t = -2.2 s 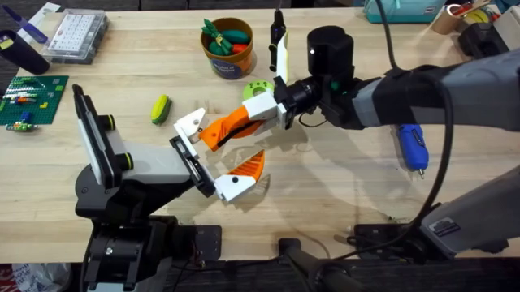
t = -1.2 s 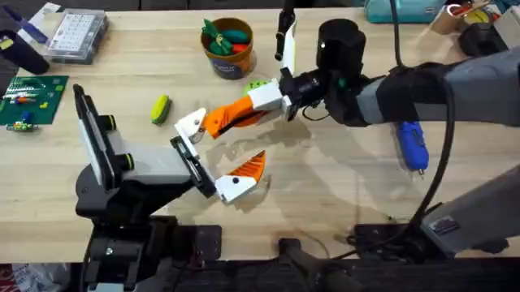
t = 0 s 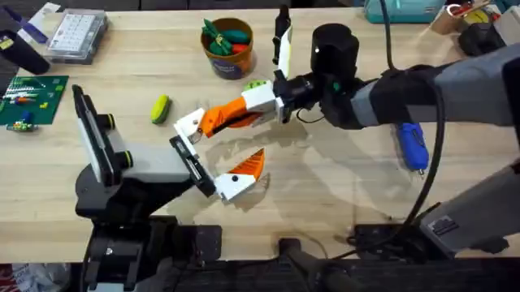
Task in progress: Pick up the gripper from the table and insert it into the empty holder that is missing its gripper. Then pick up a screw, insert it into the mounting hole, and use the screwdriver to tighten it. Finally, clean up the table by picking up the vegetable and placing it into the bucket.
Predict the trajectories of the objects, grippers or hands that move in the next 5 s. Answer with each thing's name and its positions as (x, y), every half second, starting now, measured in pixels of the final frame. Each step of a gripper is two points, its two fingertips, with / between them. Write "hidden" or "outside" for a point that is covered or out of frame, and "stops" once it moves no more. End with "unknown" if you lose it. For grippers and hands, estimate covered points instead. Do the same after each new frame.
orange gripper finger: (219, 119) (216, 119) (213, 119) (211, 118) (216, 120) (223, 122) (230, 125) (222, 134) (219, 128) (217, 125) (215, 123)
robot's right gripper: (225, 119)/(225, 119) (223, 121)/(223, 121) (219, 121)/(219, 121) (216, 122)/(216, 122) (220, 128)/(220, 128) (233, 125)/(233, 125) (243, 122)/(243, 122) (232, 134)/(232, 134) (228, 128)/(228, 128) (226, 124)/(226, 124) (215, 125)/(215, 125)

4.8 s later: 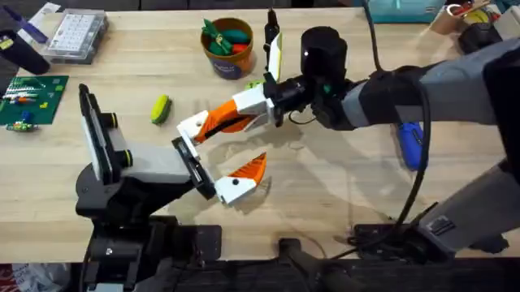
robot's right gripper: (217, 123)/(217, 123) (212, 124)/(212, 124) (211, 123)/(211, 123) (208, 121)/(213, 127) (206, 121)/(214, 130) (208, 112)/(220, 130) (219, 108)/(230, 131) (225, 120)/(227, 125) (220, 124)/(220, 125) (219, 122)/(219, 122) (220, 120)/(220, 120)

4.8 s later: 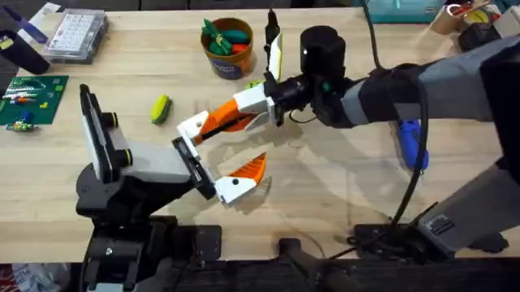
robot's right gripper: (219, 122)/(219, 122) (218, 119)/(218, 119) (215, 118)/(215, 118) (215, 118)/(215, 118) (214, 116)/(215, 118) (214, 117)/(214, 117) (213, 114)/(215, 118) (211, 108)/(216, 115) (213, 95)/(226, 121) (224, 108)/(229, 120) (225, 114)/(227, 118)

